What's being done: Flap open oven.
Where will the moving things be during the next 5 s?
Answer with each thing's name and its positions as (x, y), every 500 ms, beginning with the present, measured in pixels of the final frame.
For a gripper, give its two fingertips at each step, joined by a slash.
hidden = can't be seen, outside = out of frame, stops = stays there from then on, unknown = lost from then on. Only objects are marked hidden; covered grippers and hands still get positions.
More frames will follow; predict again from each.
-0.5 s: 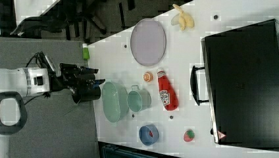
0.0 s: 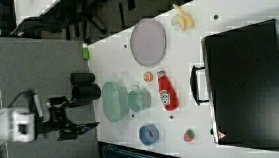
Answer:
oven door with black handle: (207, 85) (207, 85) (207, 85) (207, 85) (207, 85) (207, 85) (207, 85) (204, 84) (201, 84) (199, 84) (198, 84)
robot gripper: (91, 102)/(99, 123) (104, 102)/(110, 115) (117, 102)/(121, 107) (148, 95)/(149, 98) (177, 89)/(177, 91) (191, 89)/(191, 91) (204, 89)/(204, 91) (203, 87)/(203, 90) (196, 86)/(196, 88) (193, 85)/(193, 87) (190, 85)/(190, 87)

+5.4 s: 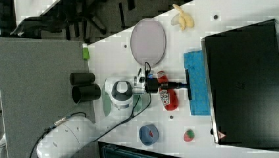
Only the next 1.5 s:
robot gripper: (189, 85)/(189, 87) (162, 90)/(162, 93) (134, 96)/(135, 99) (107, 101)/(109, 105)

